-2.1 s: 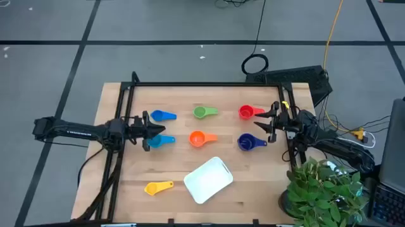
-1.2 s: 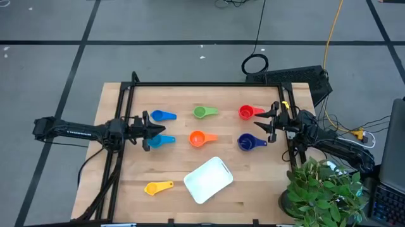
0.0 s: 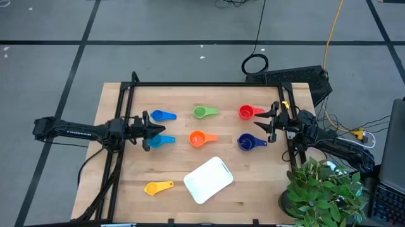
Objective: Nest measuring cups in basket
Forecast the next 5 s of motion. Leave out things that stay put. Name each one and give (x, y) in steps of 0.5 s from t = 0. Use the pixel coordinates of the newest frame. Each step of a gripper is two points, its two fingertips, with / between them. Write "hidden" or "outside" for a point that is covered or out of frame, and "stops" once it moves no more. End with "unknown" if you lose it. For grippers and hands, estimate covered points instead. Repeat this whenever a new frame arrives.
orange measuring cup: (201, 139) (201, 139) (201, 139) (201, 139) (201, 139) (201, 139) (201, 139) (201, 137) (201, 133) (201, 129) (204, 123)
robot's left gripper: (166, 128)/(166, 129) (166, 128)/(166, 129) (166, 127)/(166, 128) (166, 124)/(166, 125) (173, 117)/(174, 123) (188, 122)/(190, 128) (193, 128)/(194, 133) (194, 131)/(195, 136) (193, 133)/(193, 134) (193, 124)/(193, 124) (197, 117)/(197, 117)
robot's right gripper: (253, 123)/(254, 117) (255, 121)/(255, 115) (258, 118)/(259, 112) (258, 118)/(258, 112) (258, 115)/(259, 109) (257, 115)/(257, 110) (255, 116)/(256, 110) (254, 116)/(255, 111) (253, 117)/(254, 112) (250, 115)/(251, 109) (236, 115)/(236, 109)

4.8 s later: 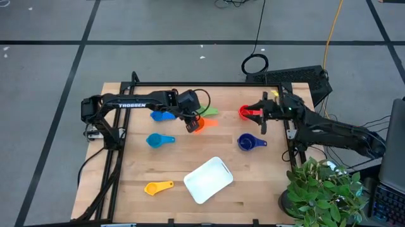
orange measuring cup: (202, 124) (206, 121) (209, 121) (209, 121) (210, 122) (214, 122) (225, 123) (235, 126) (243, 131) (247, 133) (258, 143)
dark purple measuring cup: (250, 142) (250, 142) (250, 142) (250, 142) (250, 142) (250, 142) (250, 142) (250, 142) (250, 142) (260, 151) (269, 163)
robot's left gripper: (196, 118)/(196, 118) (199, 115)/(199, 116) (203, 116)/(203, 116) (203, 116)/(203, 116) (203, 117)/(203, 117) (203, 115)/(204, 118) (199, 109)/(201, 114) (201, 109)/(203, 115) stops
robot's right gripper: (243, 114)/(243, 108) (225, 120)/(225, 111) (218, 124)/(218, 113) (218, 123)/(217, 114) (218, 122)/(218, 117) (219, 122)/(219, 117) (229, 121)/(229, 116) (249, 128)/(250, 124) (254, 130)/(255, 126) (257, 138)/(259, 134) (270, 137)/(271, 133)

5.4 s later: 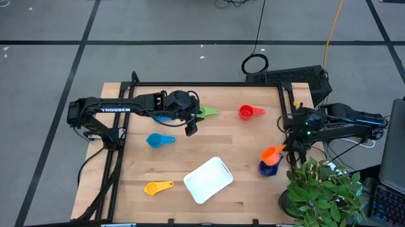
orange measuring cup: (272, 155) (263, 154) (255, 153) (244, 148) (234, 138) (219, 130) (206, 130) (205, 134) stops
dark purple measuring cup: (270, 166) (261, 161) (252, 156) (237, 147) (214, 136) (203, 133) stops
robot's left gripper: (202, 113)/(204, 119) (203, 114)/(204, 119) (203, 114)/(204, 120) (203, 114)/(204, 120) (202, 114)/(204, 120) (203, 117)/(204, 123) (199, 117)/(200, 123) (200, 120)/(202, 126) (197, 125)/(199, 130) (196, 124)/(199, 128) (198, 127)/(201, 131)
robot's right gripper: (283, 151)/(283, 147) (281, 159)/(281, 155) (269, 155)/(269, 151) (250, 146)/(250, 142) (245, 138)/(246, 134) (229, 127)/(229, 122) (217, 129)/(216, 124) (215, 132)/(214, 126) (216, 131)/(214, 125) (221, 127)/(221, 120) (228, 117)/(229, 111)

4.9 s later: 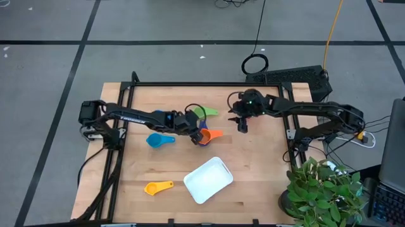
robot's left gripper: (197, 126)/(201, 130) (197, 129)/(200, 133) (200, 135)/(201, 137) (200, 130)/(201, 131) (201, 126)/(202, 129) (199, 115)/(200, 121) (198, 116)/(199, 122) (199, 121)/(199, 127) (200, 123)/(199, 129) stops
robot's right gripper: (227, 119)/(228, 112) (230, 114)/(231, 108) (231, 114)/(231, 108) (232, 115)/(233, 109) (235, 114)/(236, 108) (245, 112)/(246, 106) (258, 111)/(259, 105) (257, 115)/(258, 109) (256, 114)/(257, 107) stops

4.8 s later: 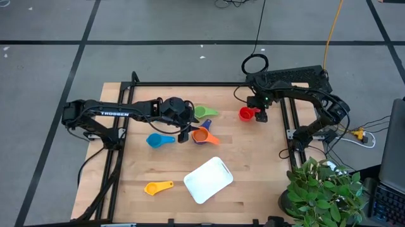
red measuring cup: (249, 113) (248, 112) (244, 113) (239, 112) (226, 116) (212, 124) (208, 130) (207, 131) stops
robot's left gripper: (199, 123)/(199, 129) (200, 124)/(199, 130) (200, 124)/(200, 130) (197, 120)/(197, 126) (192, 112)/(193, 118) (186, 108)/(187, 114) (187, 111)/(189, 117) (188, 111)/(189, 117) (188, 111)/(189, 117) (187, 113)/(188, 118) (162, 128)/(164, 133)
robot's right gripper: (255, 116)/(255, 106) (256, 114)/(256, 108) (253, 116)/(254, 112) (249, 114)/(249, 110) (234, 122)/(234, 117) (220, 127)/(219, 122) (217, 132)/(217, 127) (216, 132)/(215, 127) (216, 133)/(215, 126) (218, 135)/(217, 125) (223, 126)/(221, 115)

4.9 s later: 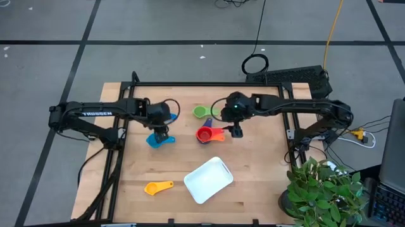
orange measuring cup: (208, 135) (208, 135) (208, 135) (208, 135) (208, 135) (208, 135) (208, 135) (208, 135) (205, 135) (200, 138) (199, 139)
dark purple measuring cup: (204, 132) (204, 132) (204, 132) (204, 132) (204, 132) (204, 132) (204, 132) (204, 132) (202, 134) (198, 136) (197, 135)
red measuring cup: (208, 133) (208, 133) (208, 133) (208, 133) (208, 133) (208, 133) (208, 133) (208, 133) (205, 133) (200, 136) (199, 137)
teal measuring cup: (158, 140) (158, 140) (158, 140) (161, 138) (177, 127) (199, 120) (207, 125) (206, 127) (204, 131) (200, 134) (199, 133)
robot's left gripper: (164, 126)/(166, 131) (153, 132)/(156, 137) (152, 132)/(155, 136) (154, 134)/(155, 135) (171, 125)/(171, 126) (193, 120)/(193, 120) (200, 124)/(200, 124) (199, 127)/(200, 127) (199, 130)/(199, 130) (192, 130)/(192, 130) (192, 128)/(193, 128)
robot's right gripper: (222, 128)/(221, 116) (227, 125)/(226, 114) (229, 125)/(228, 113) (229, 125)/(228, 113) (229, 122)/(229, 111) (231, 118)/(231, 107) (231, 116)/(232, 105) stops

